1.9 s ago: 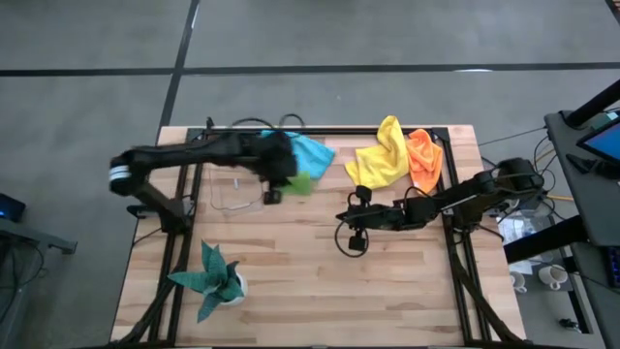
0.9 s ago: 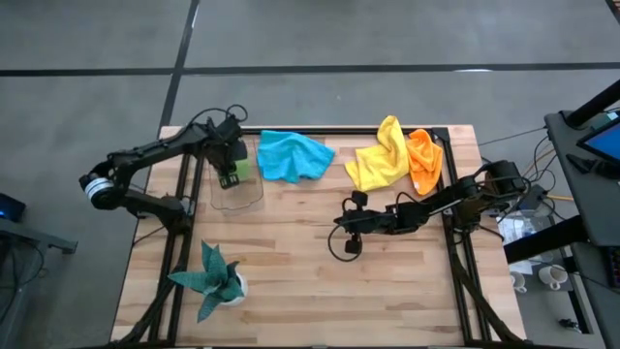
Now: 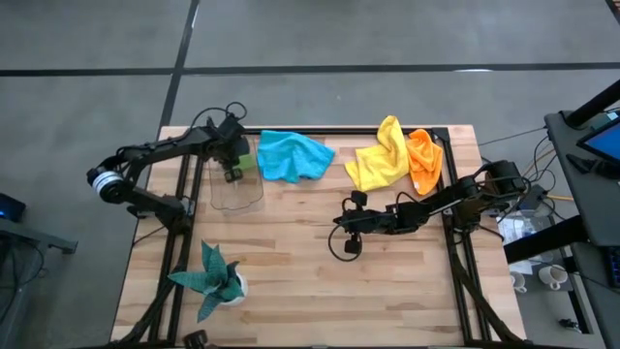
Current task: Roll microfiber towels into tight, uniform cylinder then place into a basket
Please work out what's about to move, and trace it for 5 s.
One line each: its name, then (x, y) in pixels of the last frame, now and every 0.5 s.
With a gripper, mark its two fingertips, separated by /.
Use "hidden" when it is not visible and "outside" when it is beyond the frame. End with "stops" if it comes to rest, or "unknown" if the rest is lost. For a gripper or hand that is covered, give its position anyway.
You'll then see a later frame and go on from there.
robot's left gripper: (236, 158)/(236, 160) (236, 156)/(237, 157) (231, 147)/(234, 155) (228, 143)/(231, 153) (222, 143)/(225, 154) (222, 134)/(226, 145) (263, 138)/(269, 149) (314, 190)/(317, 204) (306, 193)/(309, 206) (298, 195)/(301, 207) (297, 195)/(300, 208)
robot's right gripper: (333, 220)/(333, 220) (333, 220)/(333, 220) (332, 220)/(332, 220) (332, 220)/(332, 220) (332, 220)/(332, 220) (331, 220)/(331, 220) (331, 208)/(331, 208) (356, 179)/(358, 176) (351, 158)/(358, 151) (348, 154)/(356, 148) (350, 152)/(357, 146)

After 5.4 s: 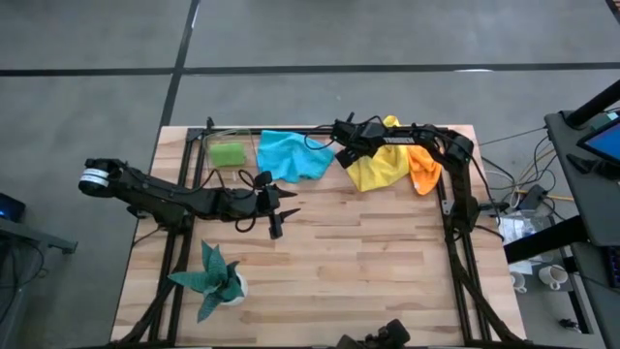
yellow towel: (381, 160) (380, 159) (367, 164) (357, 181) (355, 202) stops
robot's left gripper: (297, 195)/(300, 208) (297, 196)/(300, 208) (295, 192)/(299, 204) (310, 191)/(314, 203) (313, 203)/(315, 215) (326, 214)/(327, 225) (325, 214)/(325, 225) (331, 215)/(330, 226) (322, 209)/(322, 209) (324, 213)/(324, 213) (334, 215)/(334, 225)
robot's right gripper: (356, 152)/(364, 146) (360, 148)/(360, 147) (365, 150)/(365, 150) (365, 162)/(365, 162) (352, 219)/(352, 219) (351, 220)/(351, 220) (351, 220)/(351, 220) (349, 220)/(349, 220) (350, 220)/(350, 220) (353, 211)/(353, 211) (351, 212)/(351, 212)

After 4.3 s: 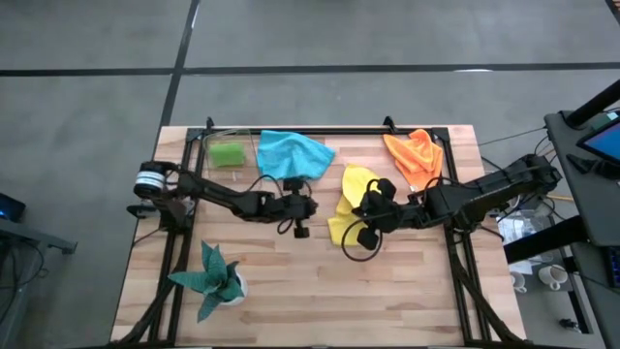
yellow towel: (355, 207) (355, 207) (355, 207) (356, 207) (352, 204) (336, 192) (330, 178) (331, 162) (326, 191) (325, 230) (326, 244)
robot's left gripper: (318, 204)/(318, 204) (330, 216)/(330, 221) (331, 216)/(331, 227) (332, 220)/(332, 225) (320, 207)/(320, 207) (298, 176)/(298, 176) (286, 151)/(286, 151) (286, 126)/(286, 126) (280, 188)/(280, 188) (280, 249)/(280, 249) (282, 275)/(282, 275)
robot's right gripper: (353, 211)/(353, 211) (351, 212)/(351, 212) (351, 212)/(351, 212) (351, 212)/(351, 212) (354, 209)/(354, 209) (365, 179)/(365, 179) (376, 155)/(376, 155) (383, 134)/(383, 134) (374, 190)/(374, 190) (375, 257)/(375, 257) (370, 285)/(370, 285)

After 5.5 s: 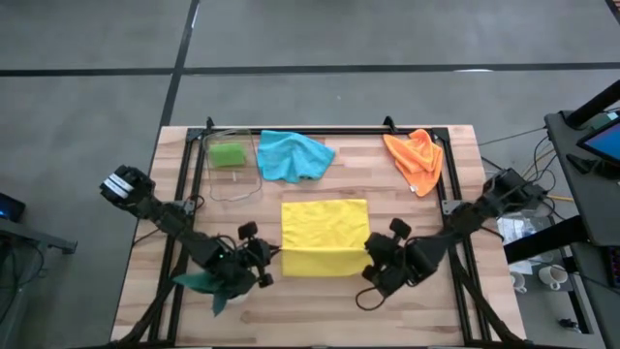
yellow towel: (325, 239) (325, 239) (325, 236) (325, 233) (325, 230) (324, 230) (322, 227) stops
robot's left gripper: (282, 248)/(282, 248) (285, 258)/(285, 258) (290, 233)/(290, 233) (284, 227)/(284, 227) (283, 225)/(283, 225) (280, 219)/(280, 219) (279, 210)/(279, 210) (279, 205)/(279, 205) (281, 198)/(284, 202) (280, 185)/(288, 197) (298, 195)/(303, 210)
robot's right gripper: (371, 244)/(371, 244) (369, 241)/(369, 241) (369, 239)/(369, 239) (368, 223)/(368, 223) (370, 215)/(370, 215) (369, 210)/(369, 210) (370, 205)/(370, 205) (371, 203)/(371, 203) (369, 203)/(370, 203) (370, 201)/(376, 195) (364, 203)/(370, 198)

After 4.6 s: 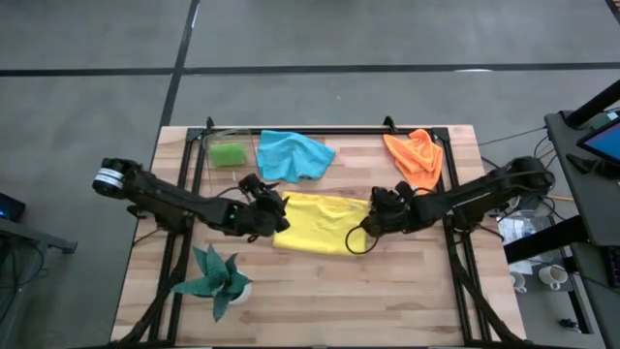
robot's left gripper: (280, 183)/(289, 195) (299, 199)/(304, 214) stops
robot's right gripper: (370, 204)/(376, 198) (362, 206)/(368, 201) (360, 209)/(366, 204) (359, 211)/(365, 206) (360, 211)/(365, 206) (362, 209)/(363, 208) (362, 207)/(363, 207) (361, 209)/(366, 204) (361, 209)/(365, 205) stops

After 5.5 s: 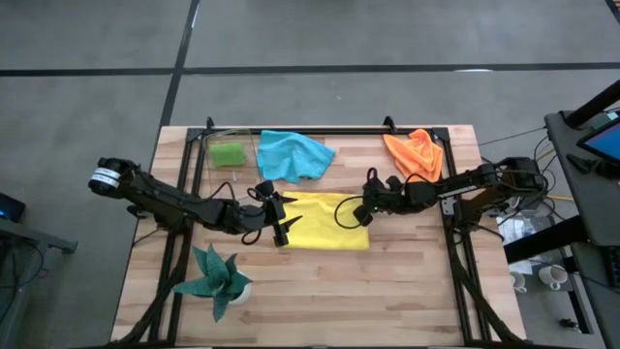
yellow towel: (325, 221) (328, 218) (329, 218) (329, 217) (329, 217) (329, 217) (329, 217) (332, 221) (336, 227) stops
robot's left gripper: (298, 200)/(302, 215) (298, 200)/(302, 215) (298, 200)/(302, 215) (293, 192)/(300, 205) (296, 186)/(300, 198) (298, 196)/(298, 196) (297, 193)/(297, 193) (294, 199)/(294, 199) (305, 224)/(305, 224) (304, 229)/(304, 229) (293, 221)/(293, 221)
robot's right gripper: (364, 198)/(364, 198) (367, 194)/(367, 194) (368, 191)/(369, 191) (367, 184)/(377, 178) (365, 190)/(374, 182) (349, 210)/(351, 206) (331, 224)/(331, 224) (338, 239)/(338, 239) stops

